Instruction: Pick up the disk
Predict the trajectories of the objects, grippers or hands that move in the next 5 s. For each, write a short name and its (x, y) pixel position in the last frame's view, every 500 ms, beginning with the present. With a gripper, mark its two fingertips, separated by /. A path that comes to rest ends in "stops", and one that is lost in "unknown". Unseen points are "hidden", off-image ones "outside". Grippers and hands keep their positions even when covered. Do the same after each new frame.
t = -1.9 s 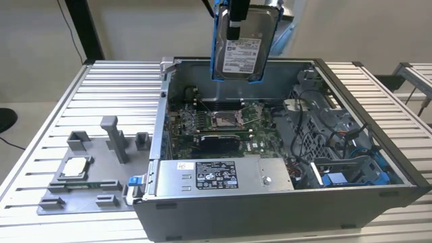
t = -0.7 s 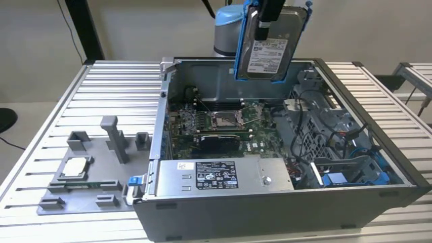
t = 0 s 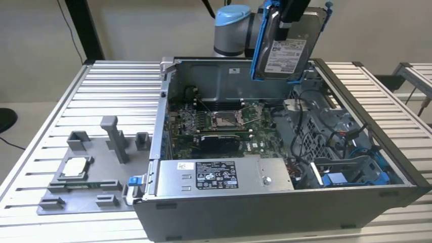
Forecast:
hard disk in blue caddy: (288, 44) (299, 44) (309, 44) (320, 44) (331, 45) (333, 45) (333, 45) (335, 46) (339, 49) (343, 53) (347, 57)
gripper: (281, 33)/(281, 33) (292, 33)/(292, 33) (304, 33)/(304, 33) (315, 33)/(315, 33) (326, 33)/(326, 33) (328, 33)/(328, 33) (328, 33)/(328, 33) (329, 34)/(329, 34) (333, 38)/(333, 38) (339, 43)/(339, 43) (344, 48)/(344, 48)

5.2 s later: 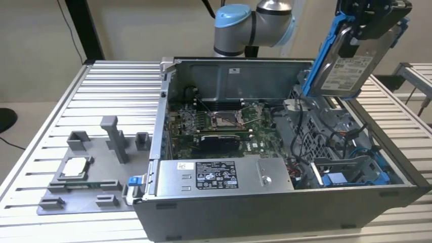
hard disk in blue caddy: (349, 59) (353, 63) (357, 67) (362, 71) (368, 75) (373, 79) (379, 86) (386, 93) (393, 100) (397, 106) (392, 111)
gripper: (345, 49)/(345, 49) (349, 52)/(349, 52) (353, 56)/(353, 56) (358, 59)/(358, 59) (365, 63)/(365, 63) (372, 68)/(372, 68) (380, 74)/(380, 74) (388, 82)/(388, 82) (398, 90)/(398, 90) (400, 97)/(400, 97) (394, 102)/(394, 102)

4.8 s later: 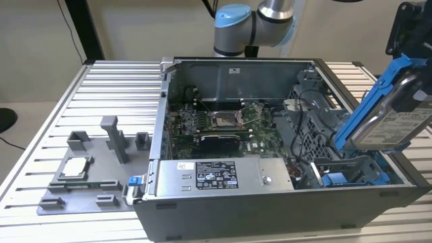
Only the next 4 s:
hard disk in blue caddy: (395, 107) (389, 116) (384, 123) (379, 126) (374, 129) (369, 132) stops
gripper: (396, 100)/(396, 100) (391, 106)/(391, 106) (388, 115)/(388, 115) (383, 121)/(383, 121) (376, 124)/(376, 124) stops

